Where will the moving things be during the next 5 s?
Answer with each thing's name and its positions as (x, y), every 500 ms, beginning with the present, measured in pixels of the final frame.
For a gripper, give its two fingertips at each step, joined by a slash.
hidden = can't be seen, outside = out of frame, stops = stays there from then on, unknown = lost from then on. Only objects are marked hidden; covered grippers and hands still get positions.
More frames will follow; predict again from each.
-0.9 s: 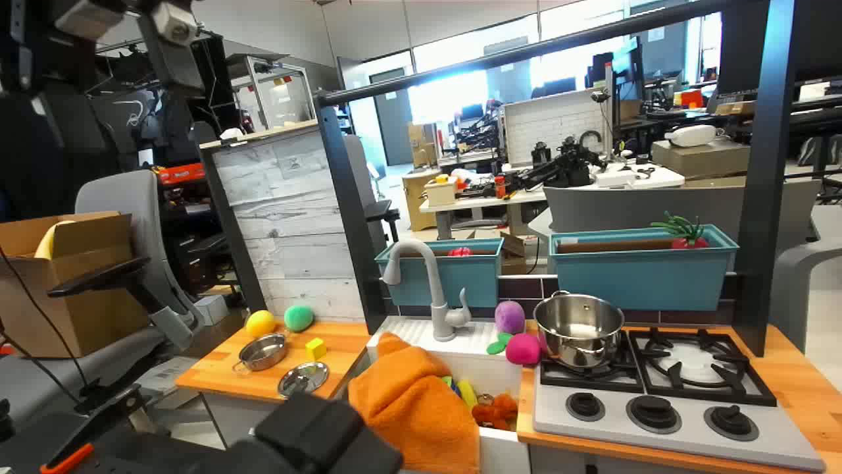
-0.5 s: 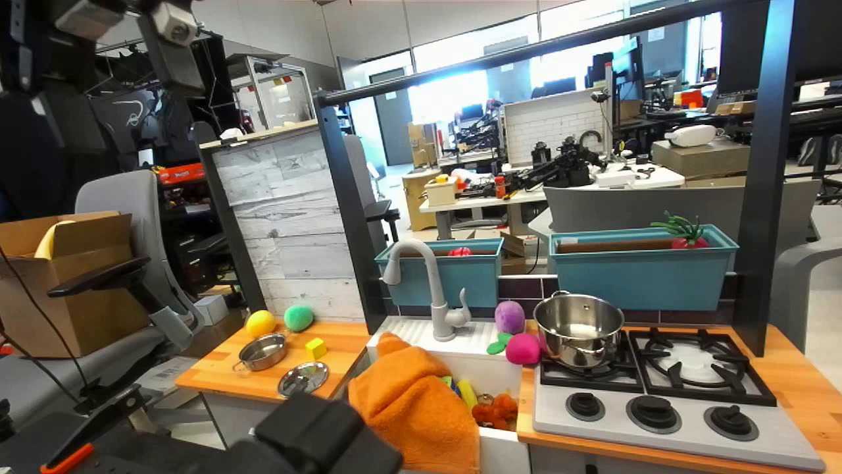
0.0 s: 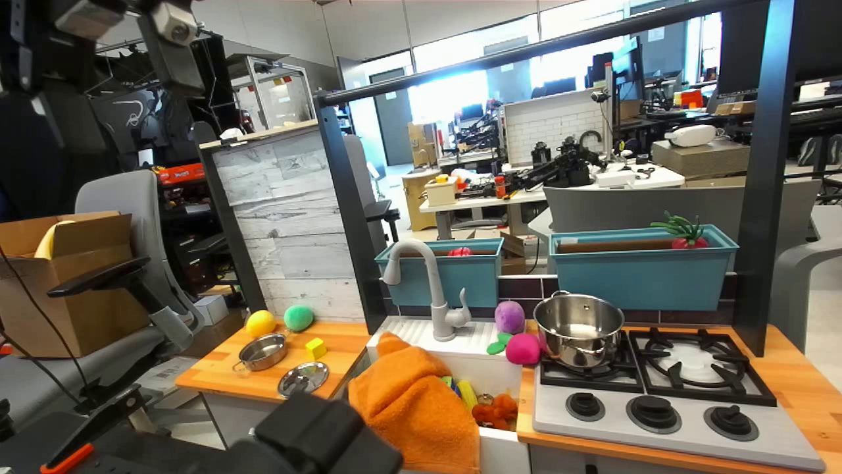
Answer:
gripper: (183, 87)/(90, 146) (185, 87)/(93, 146) (310, 139)/(232, 178) (324, 197)/(263, 222) (331, 254)/(282, 264) (313, 296)/(270, 306) (317, 302)/(279, 312) (325, 309)/(289, 318) (326, 326)/(292, 337) (319, 321)/(288, 340) (301, 281)/(272, 317)

